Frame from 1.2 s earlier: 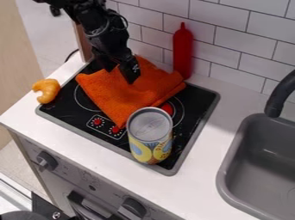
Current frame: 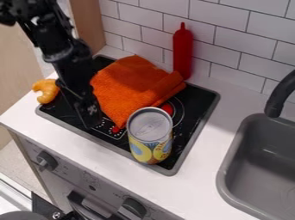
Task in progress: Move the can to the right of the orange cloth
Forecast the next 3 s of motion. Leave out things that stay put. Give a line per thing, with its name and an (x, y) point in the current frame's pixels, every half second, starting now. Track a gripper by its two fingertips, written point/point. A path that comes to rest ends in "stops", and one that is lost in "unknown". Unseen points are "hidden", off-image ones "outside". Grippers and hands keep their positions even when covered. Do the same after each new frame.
yellow pineapple can: (150, 135) (150, 135) (156, 135) (174, 128) (193, 117) (198, 111) (200, 110)
black robot gripper: (88, 128)/(71, 109) (113, 150)/(92, 128) (145, 161)/(120, 139) (168, 154)/(140, 133) (190, 139)/(159, 121) (192, 133)/(161, 116) (156, 130)/(128, 115)

